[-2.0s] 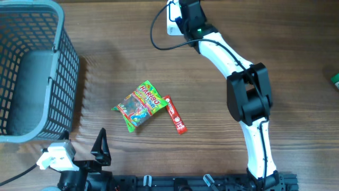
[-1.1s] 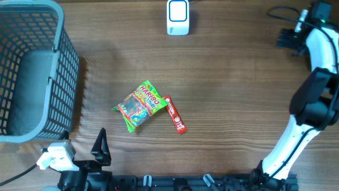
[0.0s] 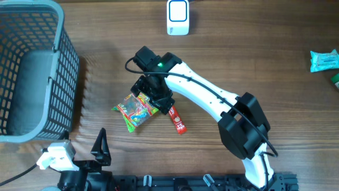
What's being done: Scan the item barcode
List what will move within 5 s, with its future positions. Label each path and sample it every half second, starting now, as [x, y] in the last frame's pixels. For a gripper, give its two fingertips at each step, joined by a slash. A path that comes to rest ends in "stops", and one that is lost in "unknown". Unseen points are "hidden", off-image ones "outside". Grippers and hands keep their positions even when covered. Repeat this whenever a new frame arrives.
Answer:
green Haribo candy bag: [140, 106] [135, 105] [143, 90] [151, 80] [165, 60] [199, 14] [209, 18] [264, 49] [308, 80] [305, 82] [304, 83]
robot's right gripper: [137, 97]/[158, 112] [130, 104]/[143, 116] [148, 92]/[148, 92] [156, 83]/[157, 83] [163, 40]/[163, 41] outside [189, 13]/[189, 13] [298, 44]/[299, 45] [291, 56]/[310, 72] [179, 107]/[198, 100] [173, 113]/[176, 112]

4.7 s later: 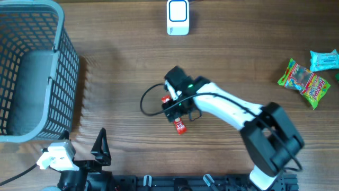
red Nescafe stick sachet: [174, 114] [166, 112] [159, 111] [156, 103] [176, 33] [178, 14] [212, 24] [280, 49] [295, 54] stops
robot's right gripper: [167, 116]/[185, 107] [174, 120]/[175, 120] [147, 113]/[147, 114] [154, 102]/[154, 102] [178, 24]/[179, 24] outside [203, 12]/[204, 12] [293, 49]/[295, 51] outside outside outside

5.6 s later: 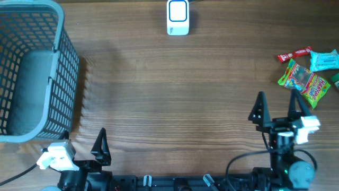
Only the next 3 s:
robot's left gripper: [69, 130]/[102, 129] [69, 130]/[102, 129] [69, 130]/[102, 129] [80, 103]/[108, 98] [84, 102]/[114, 101] stops
robot's right gripper: [261, 92]/[292, 89] [248, 96]/[276, 97] stops

